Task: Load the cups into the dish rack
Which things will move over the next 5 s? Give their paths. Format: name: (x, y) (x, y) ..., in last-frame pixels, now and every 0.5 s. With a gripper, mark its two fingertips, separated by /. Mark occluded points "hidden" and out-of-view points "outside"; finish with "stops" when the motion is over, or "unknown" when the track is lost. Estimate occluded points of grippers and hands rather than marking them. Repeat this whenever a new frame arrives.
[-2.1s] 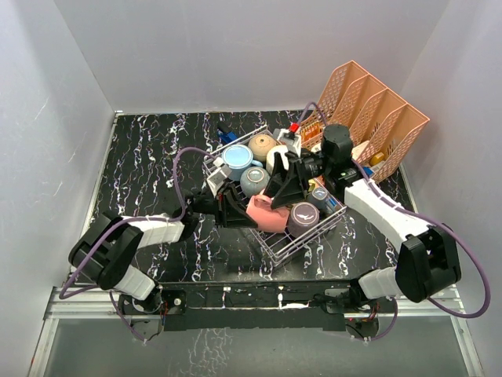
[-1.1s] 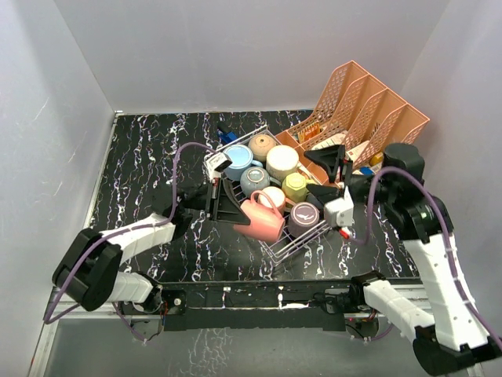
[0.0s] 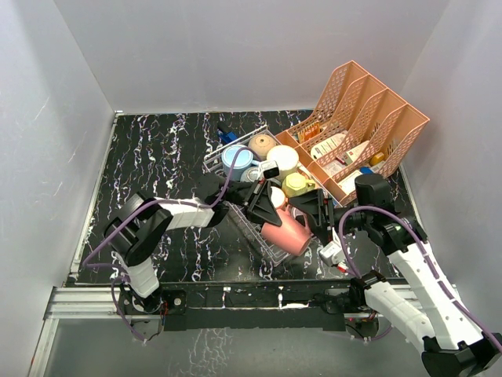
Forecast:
pink mug: (287, 232) (288, 230) (288, 231) (289, 228) (281, 206) (272, 214) (271, 216) (273, 220) (272, 225) stops
robot's left gripper: (283, 225)/(283, 224) (286, 222)/(286, 221) (289, 218)/(288, 210) (261, 194)/(257, 184) (216, 185)/(223, 195) (190, 200)/(207, 207) (185, 205)/(203, 212) stops
robot's right gripper: (294, 219)/(288, 202) (294, 215)/(292, 211) (295, 216)/(294, 214) (297, 216)/(296, 213) (292, 199)/(291, 194) (287, 217)/(287, 212) (284, 222)/(284, 218) (286, 228)/(287, 224) (285, 233)/(286, 229) stops

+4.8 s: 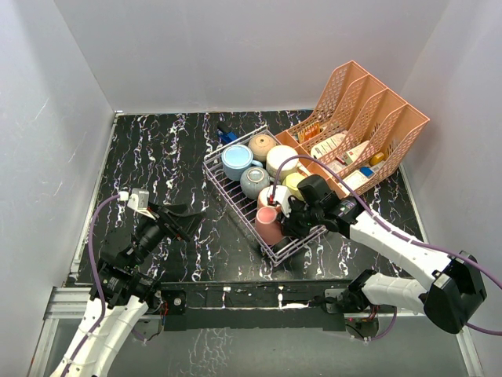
robot's left gripper: (187, 205)/(205, 211) (187, 205)/(205, 211) (188, 205)/(205, 211) (194, 203)/(210, 209) (205, 189)/(215, 190) (209, 140)/(229, 141) (184, 112)/(211, 115) (189, 117)/(214, 120) (198, 120)/(221, 125) stops
robot's right gripper: (282, 233)/(283, 229) (281, 234)/(282, 228) (279, 240)/(281, 227) (280, 242)/(279, 225) (267, 215)/(267, 213) (295, 149)/(315, 125) (313, 111)/(341, 90) (321, 103)/(348, 87) (327, 99)/(356, 85) (330, 101)/(358, 86) (332, 99)/(361, 85)

